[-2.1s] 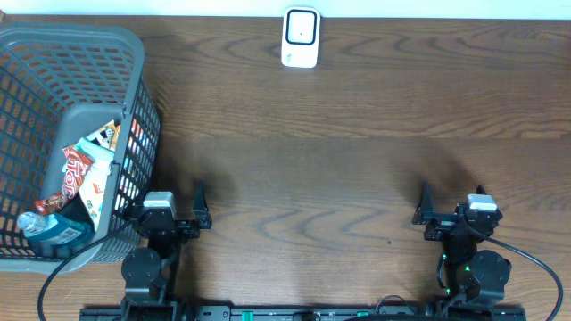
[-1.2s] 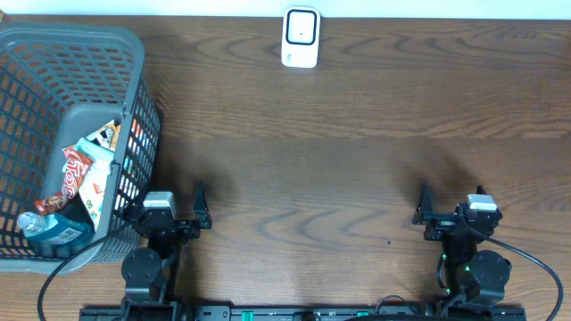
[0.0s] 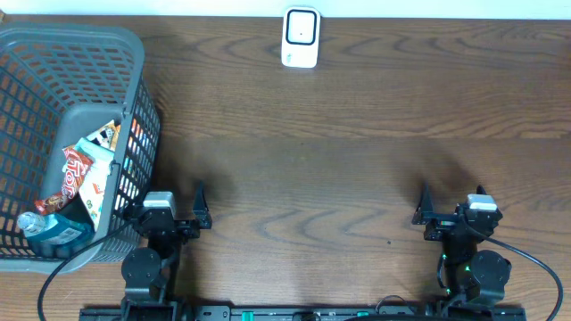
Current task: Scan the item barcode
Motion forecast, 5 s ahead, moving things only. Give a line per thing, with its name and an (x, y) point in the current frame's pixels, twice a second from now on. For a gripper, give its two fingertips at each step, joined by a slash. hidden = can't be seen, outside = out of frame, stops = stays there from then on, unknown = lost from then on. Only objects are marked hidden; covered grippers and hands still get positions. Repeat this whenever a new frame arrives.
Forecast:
robot's left gripper: (151, 183)/(199, 182) (151, 183)/(199, 182) (151, 183)/(199, 182) (152, 182)/(199, 182) (199, 173)/(240, 200) (188, 173)/(233, 216) (164, 73)/(218, 99) (134, 51)/(195, 68) (3, 116)/(42, 66) (27, 227)/(22, 172) (30, 228)/(21, 177)

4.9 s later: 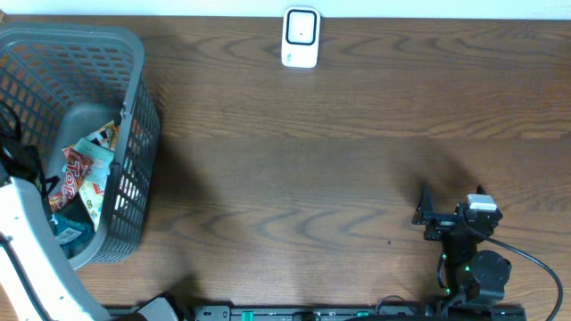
teal mouthwash bottle: (56, 230) (56, 230) (58, 229) (59, 227) (59, 227) (58, 223) (75, 182) (120, 88) (257, 78) (298, 135) (322, 169)
robot's left gripper: (28, 230)/(18, 176) (33, 247)/(26, 200) (36, 246)/(31, 202) (51, 245)/(49, 203) (48, 247)/(47, 206) (42, 232)/(42, 219) (22, 196)/(20, 178) (50, 84)/(43, 65) (241, 85)/(248, 69) (304, 150)/(317, 143) (309, 161)/(325, 160)

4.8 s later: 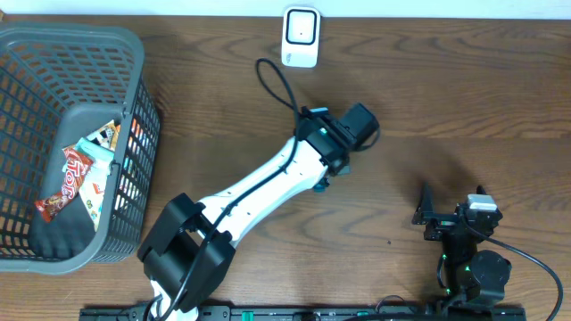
red candy bar: (68, 182) (68, 182) (68, 182) (68, 182) (68, 182) (70, 183) (64, 171) (51, 149) (112, 121) (238, 126) (277, 162)
robot's left gripper: (309, 162)/(324, 160) (293, 158)/(337, 158) (250, 92)/(309, 92) outside/(15, 101) (32, 194)/(29, 144) (64, 199)/(62, 159) (82, 181)/(83, 179) (62, 153)/(62, 151) (108, 91)/(109, 89) (259, 159)/(261, 160) (283, 174)/(285, 174)

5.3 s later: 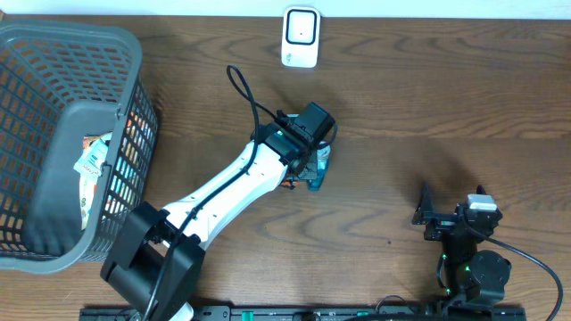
red candy bar: (285, 157) (283, 155) (276, 159) (267, 164) (262, 167) stops
mint green wipes packet: (98, 159) (98, 159) (98, 159) (98, 159) (98, 159) hidden (98, 159) hidden hidden hidden (88, 152)
robot's left gripper: (292, 168)/(294, 168) (290, 165)/(291, 165) (272, 148)/(274, 148) (263, 169)/(269, 168) (246, 160)/(286, 152) (155, 104)/(210, 90) (25, 112)/(81, 69) (2, 142)/(40, 96) (64, 179)/(88, 139) (95, 188)/(114, 157) (90, 171)/(101, 153)

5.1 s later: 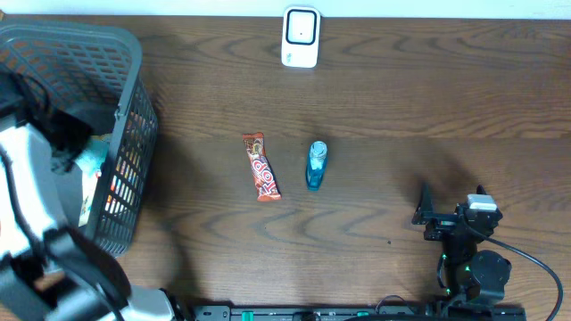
mint green wipes packet: (88, 152) (115, 122) (191, 104) (313, 121) (373, 159) (390, 181) stops
robot's left gripper: (74, 155)/(86, 136) (42, 116)/(54, 92) (193, 81)/(212, 72) (318, 111)/(341, 108) (375, 153)/(397, 159) (368, 175)/(389, 183) (365, 175)/(388, 184) (365, 93)/(398, 110) (82, 72)/(128, 51) (35, 166)/(63, 125) (93, 199)/(125, 170)

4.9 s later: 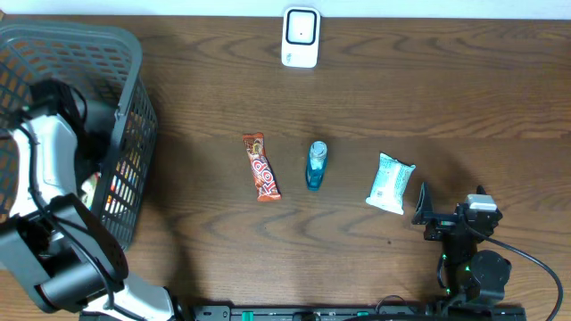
cream and orange snack bag: (107, 177) (107, 177) (108, 169) (110, 169) (109, 169) (107, 167) (82, 142) (62, 109) (116, 126) (196, 161) (231, 177)
robot's left gripper: (86, 192)/(117, 162) (114, 190)/(116, 189) (68, 142)/(69, 141) (9, 169)/(40, 119) (65, 185)/(102, 155) (103, 189)/(130, 170) (111, 176)/(113, 174) (30, 112)/(31, 110) (175, 143)/(178, 142) (215, 185)/(217, 183) (225, 195)/(233, 188)

